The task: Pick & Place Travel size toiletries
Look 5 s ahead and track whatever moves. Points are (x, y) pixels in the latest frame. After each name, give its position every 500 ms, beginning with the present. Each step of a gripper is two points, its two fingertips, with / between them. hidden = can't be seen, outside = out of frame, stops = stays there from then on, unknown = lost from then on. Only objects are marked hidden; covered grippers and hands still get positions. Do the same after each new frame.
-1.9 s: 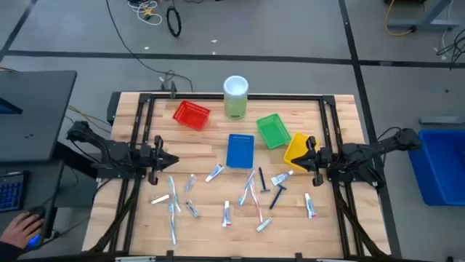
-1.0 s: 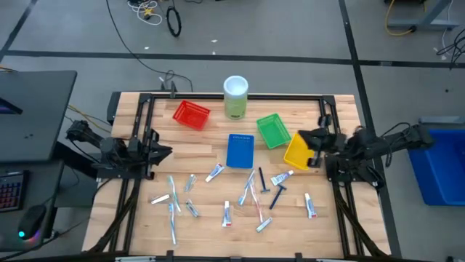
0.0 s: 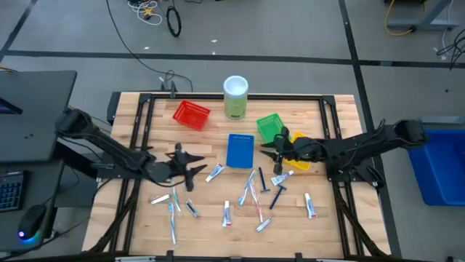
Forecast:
white toothpaste tube: (215, 172) (215, 172) (215, 172) (215, 172) (215, 172) (214, 176) (206, 159) (197, 141) (190, 125) (186, 116) (187, 119)
robot's left gripper: (205, 158)/(208, 165) (213, 162)/(217, 170) (211, 166)/(215, 174) (215, 168)/(219, 175) (212, 169)/(216, 176) (209, 171)/(211, 178) (212, 175)/(213, 179) (204, 153)/(206, 157) (185, 122)/(188, 125) (183, 113)/(186, 117) (184, 116)/(187, 121)

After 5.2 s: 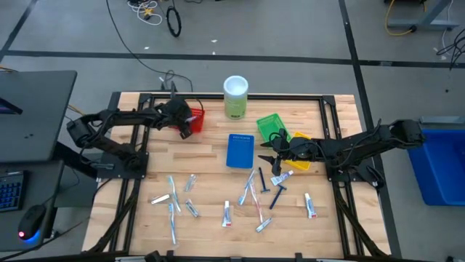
wrapped teal toothbrush: (174, 194) (174, 194) (174, 194) (174, 194) (174, 194) (174, 194) (174, 193) (173, 192) (175, 190) (193, 172) (223, 150)
robot's left gripper: (185, 116)/(189, 122) (191, 109)/(195, 116) (195, 130)/(199, 137) (191, 163)/(195, 170) (178, 180)/(184, 184) (169, 189)/(177, 191) (169, 191)/(177, 192) (169, 191)/(176, 192) (175, 186)/(177, 187) (195, 165)/(196, 166) (228, 144)/(229, 145)
robot's right gripper: (258, 156)/(261, 145) (259, 157)/(262, 146) (259, 157)/(262, 148) (259, 157)/(262, 148) (259, 157)/(262, 148) (259, 156)/(262, 148) (259, 156)/(262, 148) (259, 156)/(261, 148) (259, 156)/(262, 148) (259, 156)/(262, 148) (265, 163)/(267, 155)

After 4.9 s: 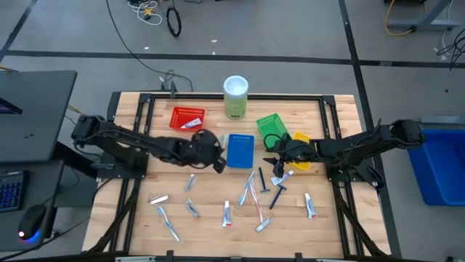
wrapped teal toothbrush: (219, 151) (239, 146) (241, 149) stops
robot's left gripper: (223, 148)/(225, 149) (243, 141)/(244, 142) (243, 145)/(244, 147) (241, 145)/(243, 148) (241, 142)/(244, 146) (223, 134)/(226, 140) (208, 134)/(211, 139) (207, 137)/(210, 143) stops
robot's right gripper: (263, 159)/(266, 151) (265, 167)/(267, 160) (265, 167)/(267, 160) (265, 167)/(267, 160) (265, 172)/(267, 164) (267, 171)/(269, 164) (264, 175)/(268, 169) (260, 181)/(264, 174) (262, 180)/(264, 175) (261, 176)/(262, 174) (262, 176)/(263, 173)

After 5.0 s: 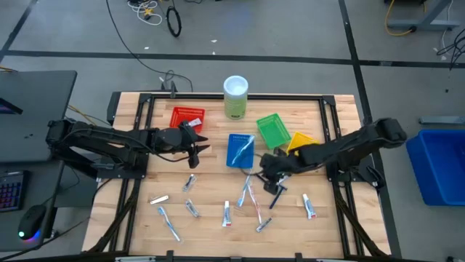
black disposable razor: (263, 180) hidden hidden (263, 147) hidden hidden hidden hidden (273, 135) stops
robot's left gripper: (208, 139)/(210, 145) (208, 140)/(210, 145) (208, 140)/(210, 146) (208, 140)/(210, 146) (208, 139)/(210, 145) (208, 139)/(210, 145) (208, 139)/(210, 145) (208, 139)/(210, 145) (208, 140)/(210, 145) (208, 143)/(210, 148) (210, 151)/(212, 157)
robot's right gripper: (262, 176)/(263, 173) (263, 184)/(265, 177) (264, 181)/(265, 179) (261, 169)/(262, 168) (270, 127)/(271, 126) (271, 128)/(272, 127) (271, 131)/(273, 129) (270, 132)/(274, 125) (269, 149)/(272, 139) (269, 173)/(271, 161) (276, 191)/(276, 181)

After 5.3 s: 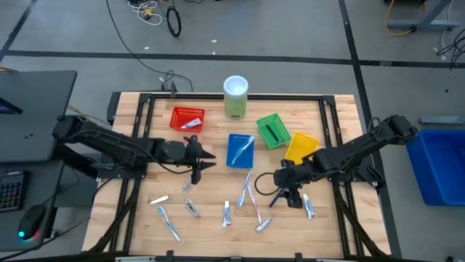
silver nail clipper: (264, 225) (264, 225) (264, 225) (264, 225) (264, 225) (266, 225) (267, 225) (266, 218) (256, 205) (251, 199) (248, 193)
wrapped pink toothbrush: (255, 202) (255, 202) (255, 202) (255, 202) (255, 202) (256, 202) (256, 202) (259, 199) (256, 184) (255, 182) (254, 178)
robot's left gripper: (216, 158)/(216, 165) (214, 169)/(215, 176) (215, 165)/(215, 171) (215, 165)/(215, 171) (215, 165)/(215, 171) (214, 165)/(215, 171) (214, 165)/(215, 171) (215, 165)/(216, 171) (225, 176)/(224, 183) (243, 190)/(242, 198) (244, 192)/(243, 201)
robot's right gripper: (280, 197)/(279, 186) (275, 206)/(272, 195) (266, 229)/(262, 219) (266, 231)/(262, 222) (268, 230)/(265, 221) (272, 230)/(269, 222) (272, 226)/(271, 221) (269, 220)/(269, 217) (260, 206)/(259, 203) (256, 202)/(256, 200) (252, 196)/(252, 193)

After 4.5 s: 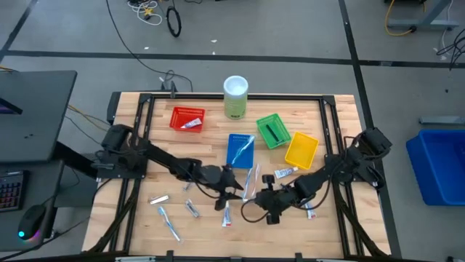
silver nail clipper: (251, 199) (248, 193) (248, 192) (248, 191) (247, 189) (247, 188) (248, 186) (259, 186) hidden hidden hidden
robot's left gripper: (243, 190)/(242, 198) (244, 192)/(243, 201) (244, 194)/(244, 197) (243, 197)/(242, 200) (244, 193)/(244, 196) (245, 189)/(245, 192) (247, 189)/(247, 192) (245, 181)/(245, 189) (222, 156)/(222, 163) (218, 152)/(218, 159) (218, 152)/(218, 159)
robot's right gripper: (256, 202)/(256, 200) (252, 196)/(252, 193) (252, 197)/(252, 194) (254, 203)/(254, 196) (249, 200)/(249, 190) (251, 197)/(251, 187) (251, 192)/(251, 190) (260, 189)/(260, 186) (294, 156)/(296, 154) (302, 154)/(304, 152) (301, 152)/(303, 150)

